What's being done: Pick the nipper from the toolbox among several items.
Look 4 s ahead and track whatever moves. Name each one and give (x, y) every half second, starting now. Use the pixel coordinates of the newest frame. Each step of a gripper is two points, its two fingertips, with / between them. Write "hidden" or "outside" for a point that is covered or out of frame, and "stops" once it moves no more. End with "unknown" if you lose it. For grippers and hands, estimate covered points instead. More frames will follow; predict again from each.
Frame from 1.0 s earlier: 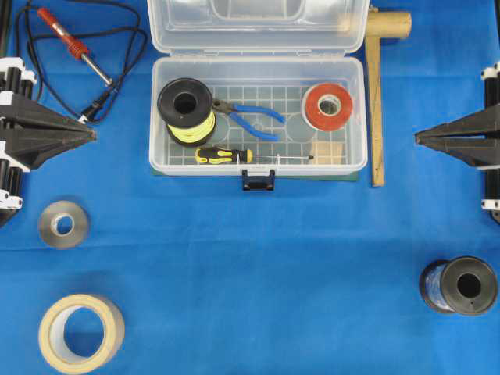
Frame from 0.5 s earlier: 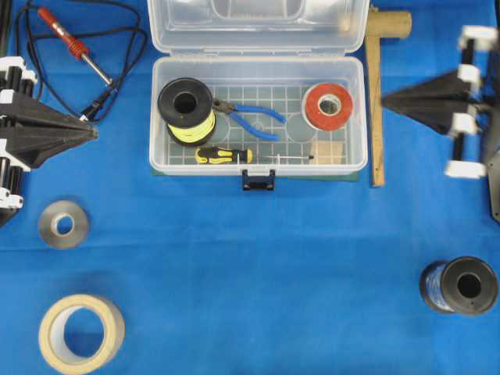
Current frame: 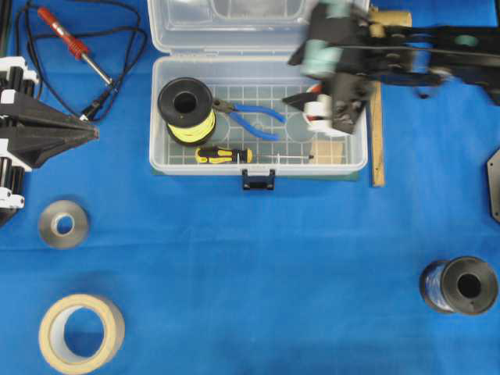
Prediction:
blue-handled nipper pliers: (241, 117) (241, 117) (240, 114) (246, 102) (255, 120) (255, 184) (255, 237) stops
robot's right gripper: (282, 104)/(294, 61) (254, 122)/(262, 88) (254, 110)/(256, 99) (257, 80)/(261, 69) (280, 162)/(280, 148) (274, 233)/(275, 221) (273, 241)/(274, 219) (288, 227)/(289, 172) (375, 191)/(373, 131)

